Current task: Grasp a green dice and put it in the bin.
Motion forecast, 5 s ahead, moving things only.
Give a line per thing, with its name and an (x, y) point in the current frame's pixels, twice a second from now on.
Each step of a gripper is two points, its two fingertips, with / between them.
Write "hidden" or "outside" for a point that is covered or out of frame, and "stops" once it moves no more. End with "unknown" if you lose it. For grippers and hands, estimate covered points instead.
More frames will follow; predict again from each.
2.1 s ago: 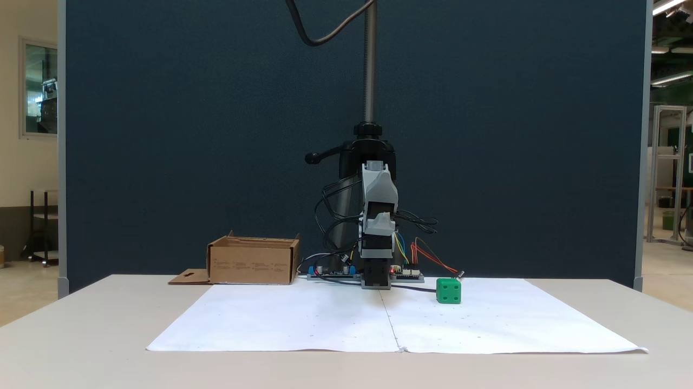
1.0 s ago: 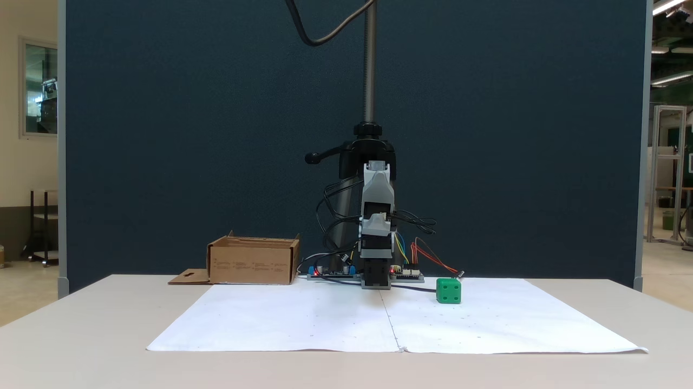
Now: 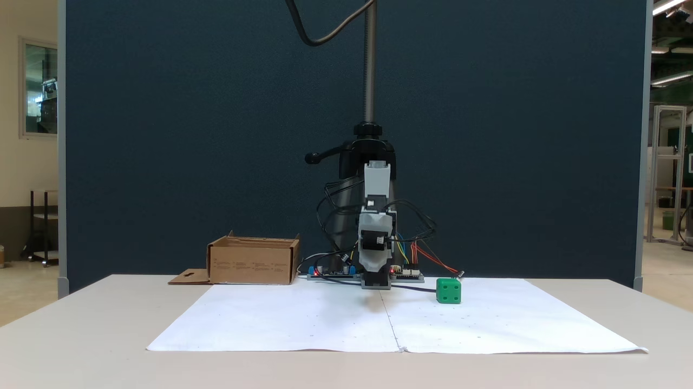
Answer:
robot gripper: (372, 267)/(372, 270) (362, 214)/(368, 247) (398, 240)/(396, 241) (407, 233)/(407, 233) (421, 233)/(421, 233) (439, 240)/(438, 240) (449, 251)/(447, 250) (453, 258)/(448, 258) (451, 262)/(446, 261) (450, 264)/(444, 263) (451, 271)/(445, 269)

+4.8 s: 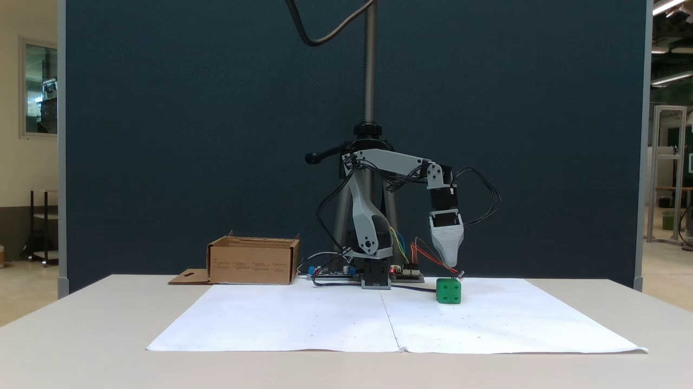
green dice: (448, 291) (448, 291) (448, 291) (448, 291) (448, 290) (442, 248) (320, 202) hidden hidden hidden hidden
robot gripper: (452, 266)/(445, 265) (451, 278)/(445, 276) (451, 293)/(446, 290) (449, 300)/(444, 295) (448, 300)/(444, 297) (440, 257)/(444, 256) (306, 206)/(331, 215) (260, 201)/(291, 214) (244, 208)/(275, 222) (227, 215)/(260, 230) (215, 147)/(239, 184)

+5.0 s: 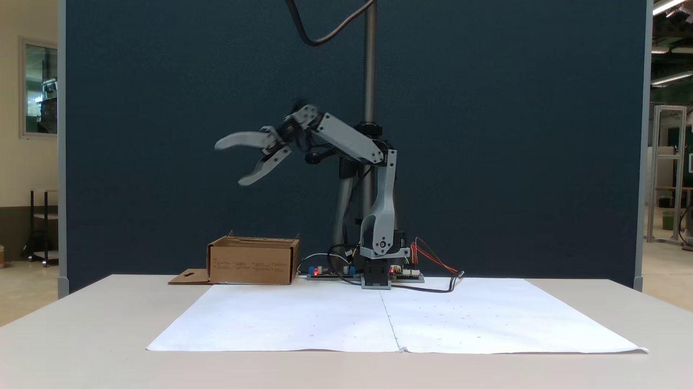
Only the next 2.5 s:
robot gripper: (215, 147)/(239, 184) (301, 139)/(314, 187) (367, 174)/(368, 190) (370, 196)/(371, 208) (374, 219)/(374, 226) (377, 241)/(377, 244)

